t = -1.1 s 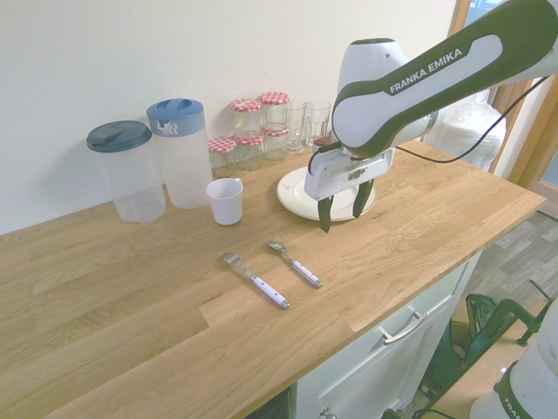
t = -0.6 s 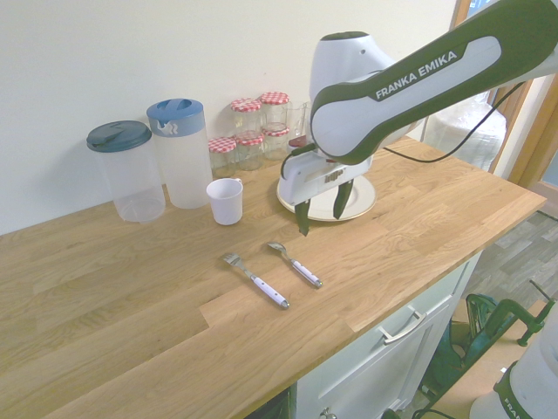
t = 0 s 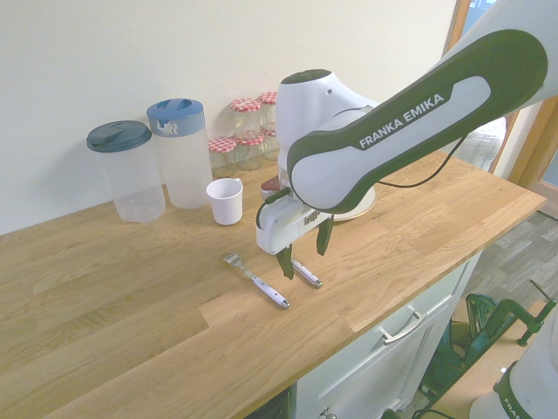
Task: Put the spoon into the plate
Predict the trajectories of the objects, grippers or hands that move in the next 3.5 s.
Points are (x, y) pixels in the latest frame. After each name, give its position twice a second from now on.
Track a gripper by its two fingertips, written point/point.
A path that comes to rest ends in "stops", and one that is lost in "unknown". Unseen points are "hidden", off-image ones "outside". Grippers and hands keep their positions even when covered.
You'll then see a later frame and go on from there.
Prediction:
white-handled spoon: (295, 264) (295, 264) (295, 264) (295, 264) (291, 258) (315, 201) (325, 186) (329, 189)
robot gripper: (290, 278)/(321, 255) (294, 288)/(323, 263) (297, 287)/(318, 269) (301, 284)/(312, 275) (302, 274)/(309, 267) (324, 216)/(332, 211) (334, 200)/(341, 196) (336, 197)/(344, 194)

